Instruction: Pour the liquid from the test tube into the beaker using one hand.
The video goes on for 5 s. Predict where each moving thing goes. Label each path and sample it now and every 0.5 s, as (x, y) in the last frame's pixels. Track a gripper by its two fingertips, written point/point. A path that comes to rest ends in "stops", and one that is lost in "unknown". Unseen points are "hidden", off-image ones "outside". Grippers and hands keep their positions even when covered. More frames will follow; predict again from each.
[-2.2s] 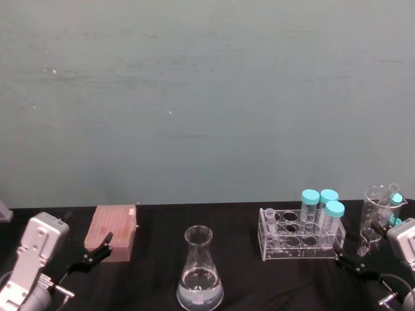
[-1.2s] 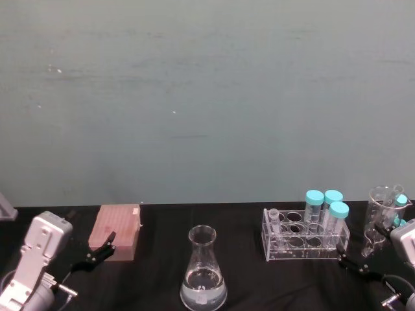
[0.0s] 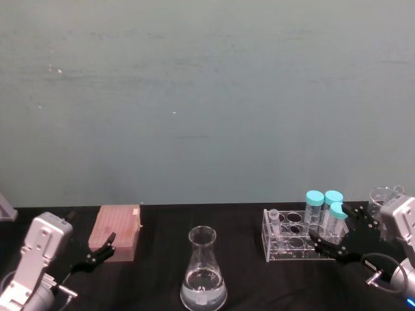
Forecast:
right gripper: (311, 233)/(344, 206) (298, 231)/(328, 204) (286, 230)/(313, 202) (273, 229)/(297, 200) (267, 233)/(290, 204) (262, 234)/(285, 205) (260, 235)/(283, 206) (258, 236)/(280, 206) (257, 234)/(279, 206) (256, 232)/(277, 204) (260, 225)/(275, 209)

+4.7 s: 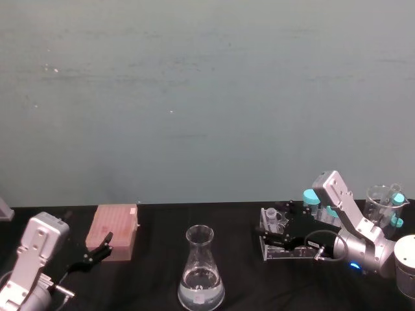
clear uncapped test tube: (274, 231) (274, 231) (275, 230) (275, 227) (276, 216) (275, 203) (267, 196) (261, 195) (253, 198) (244, 203) (238, 208)
right gripper: (257, 229)/(277, 203) (263, 223)/(274, 212) (264, 221)/(274, 212) (264, 219)/(274, 211) (265, 208)/(275, 200) (263, 193)/(274, 187) (255, 185)/(265, 179) (246, 186)/(256, 179) (235, 192)/(245, 182) (224, 200)/(231, 188) (217, 207)/(222, 196)

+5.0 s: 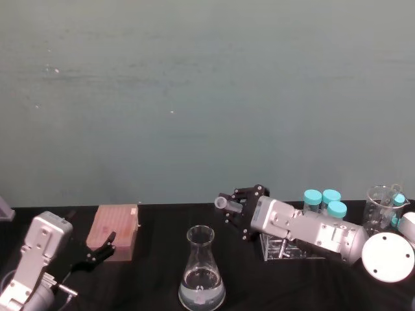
clear uncapped test tube: (238, 208) (231, 208) (230, 208) (229, 207) (228, 207) (226, 207) (223, 208) (221, 208) (220, 207) stops
right gripper: (217, 207)/(222, 196) (212, 211)/(214, 199) (212, 212)/(213, 200) (212, 213)/(213, 201) (213, 213)/(212, 201) (213, 215)/(211, 204) (213, 217)/(210, 206) (213, 218)/(208, 207) stops

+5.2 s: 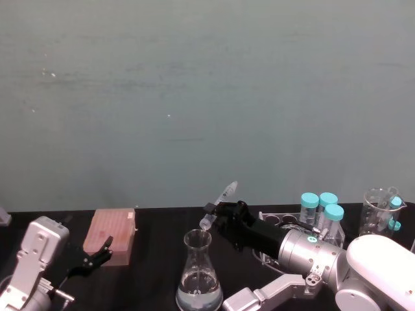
clear uncapped test tube: (219, 205) (217, 204) (230, 200) (258, 193) (274, 191) (276, 199) (277, 207) (275, 213) (276, 217) (276, 218) (275, 225)
right gripper: (213, 217)/(206, 207) (211, 217)/(203, 207) (218, 208)/(215, 197) (243, 189)/(248, 178) (262, 180)/(271, 173) (264, 189)/(274, 182) (266, 197)/(275, 190) (263, 204)/(273, 197) (265, 209)/(274, 202) (265, 210)/(274, 203) (262, 213)/(274, 200)

